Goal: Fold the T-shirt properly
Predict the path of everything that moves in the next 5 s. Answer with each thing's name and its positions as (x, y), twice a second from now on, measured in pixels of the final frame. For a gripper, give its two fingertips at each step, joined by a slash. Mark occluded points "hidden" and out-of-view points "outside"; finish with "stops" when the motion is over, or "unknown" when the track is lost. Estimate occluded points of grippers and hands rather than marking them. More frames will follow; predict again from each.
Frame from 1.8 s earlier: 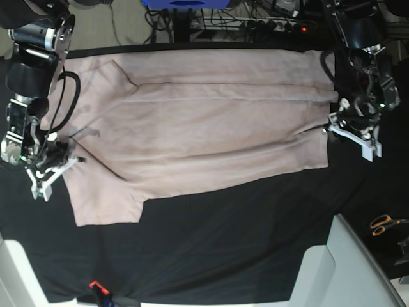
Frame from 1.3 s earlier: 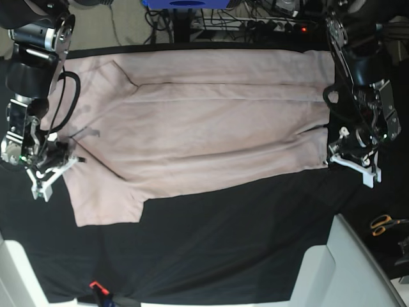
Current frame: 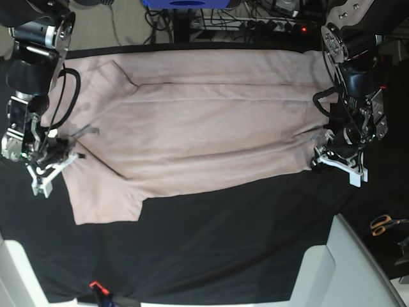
pale pink T-shirt: (183, 125) (183, 125) (183, 125) (184, 126) (185, 128) (188, 131) (185, 126) (176, 113) (176, 110) (176, 110) (176, 114)
robot's left gripper: (322, 159)/(312, 164) (322, 160)/(312, 165) (316, 162)/(316, 163) (325, 174)/(324, 174) (337, 186)/(336, 187) (343, 191)/(343, 191) (341, 176)/(340, 176) (330, 139)/(329, 138) stops
robot's right gripper: (65, 162)/(64, 162) (65, 162)/(64, 162) (65, 162)/(64, 162) (66, 179)/(65, 179) (59, 204)/(58, 204) (57, 207)/(56, 207) (58, 188)/(56, 188) (47, 161)/(46, 161) (46, 176)/(23, 170) (80, 201)/(61, 197) (86, 199)/(67, 193)

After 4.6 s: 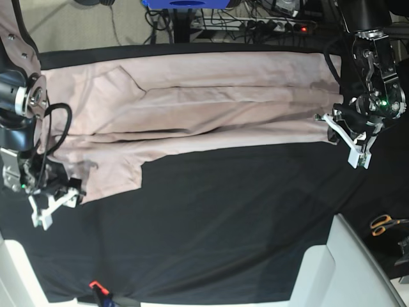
pale pink T-shirt: (176, 110) (176, 115) (177, 121) (178, 126) (180, 128) (181, 127) (184, 120) (185, 113) (181, 105) (180, 103) (179, 102)
robot's left gripper: (331, 139)/(330, 139) (331, 139)/(330, 139) (331, 141)/(330, 141) (336, 170)/(335, 170) (343, 172)/(342, 172) (342, 168)/(341, 168) (334, 159)/(334, 159) (327, 164)/(326, 164) (317, 125)/(316, 124) (327, 125)/(326, 124) (329, 115)/(328, 115)
robot's right gripper: (79, 203)/(60, 198) (88, 200)/(69, 194) (78, 203)/(78, 203) (59, 218)/(58, 218) (68, 233)/(67, 232) (88, 238)/(87, 238) (88, 204)/(88, 204) (74, 182)/(73, 182) (59, 155)/(59, 155) (60, 132)/(59, 132) (67, 115)/(66, 115)

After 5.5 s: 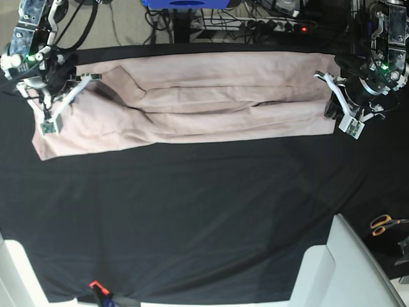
robot's left gripper: (329, 117)/(328, 116) (327, 106)/(326, 105) (328, 96)/(327, 96) (332, 96)/(331, 95) (334, 110)/(333, 110) (346, 116)/(345, 116) (328, 100)/(327, 100) (322, 88)/(321, 88) (323, 86)/(322, 86) (332, 101)/(315, 91) (374, 104)/(353, 98)
robot's right gripper: (71, 104)/(70, 104) (74, 100)/(74, 100) (81, 95)/(80, 95) (77, 93)/(77, 93) (52, 111)/(52, 111) (51, 111)/(51, 111) (59, 101)/(58, 101) (60, 100)/(60, 100) (66, 116)/(54, 114) (63, 99)/(50, 96) (66, 75)/(56, 69)

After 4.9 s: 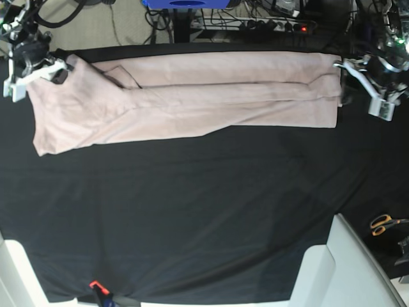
robot's left gripper: (365, 109)/(344, 102) (380, 103)/(359, 98) (378, 103)/(358, 98) (377, 95)/(357, 92) stops
robot's right gripper: (60, 85)/(50, 80) (69, 61)/(61, 55) (71, 70)/(62, 64) (69, 68)/(64, 65) (65, 69)/(54, 60) (70, 70)/(61, 62) (64, 81)/(63, 81) (70, 122)/(70, 121) (89, 134)/(76, 128) (80, 105)/(75, 103) (86, 102)/(86, 102)

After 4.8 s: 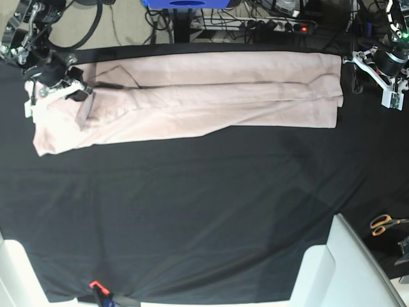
pale pink T-shirt: (176, 97) (176, 97) (176, 97) (176, 97) (176, 97) (174, 97) (162, 99) (142, 100) (135, 100) (131, 100) (128, 100)
robot's left gripper: (377, 95)/(356, 91) (377, 95)/(357, 91) (386, 94)/(364, 97) (360, 89)/(335, 92) (338, 100)/(317, 103) (325, 103)/(323, 103) (280, 104)/(277, 102) (210, 109)/(207, 108) (168, 107)/(166, 105) (150, 113)/(148, 111) (144, 107)/(142, 105)
robot's right gripper: (81, 102)/(80, 102) (107, 103)/(106, 102) (80, 115)/(79, 115) (77, 116)/(77, 116) (77, 116)/(77, 115) (76, 115)/(76, 115) (76, 115)/(75, 114) (76, 115)/(75, 115) (76, 115)/(75, 115) (76, 116)/(75, 115) (75, 119)/(75, 119)

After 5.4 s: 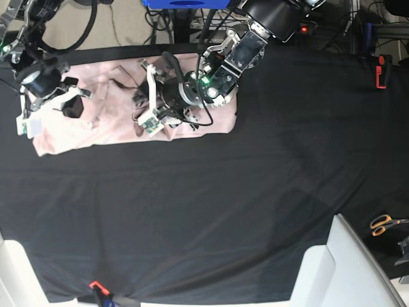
robot's left gripper: (147, 112)/(137, 100) (113, 102)/(103, 84) (96, 137)/(90, 125) (314, 141)/(314, 141) (373, 81)/(372, 81) (372, 83)/(372, 83) (372, 83)/(372, 83) (353, 87)/(353, 87) (358, 71)/(358, 71) stops
robot's right gripper: (75, 119)/(75, 119) (75, 122)/(75, 122) (73, 129)/(73, 129) (147, 136)/(146, 136) (194, 125)/(194, 125) (137, 103)/(137, 103) (103, 93)/(103, 93) (134, 128)/(133, 128) (139, 139)/(123, 133) (128, 130)/(112, 124) (123, 131)/(123, 131)

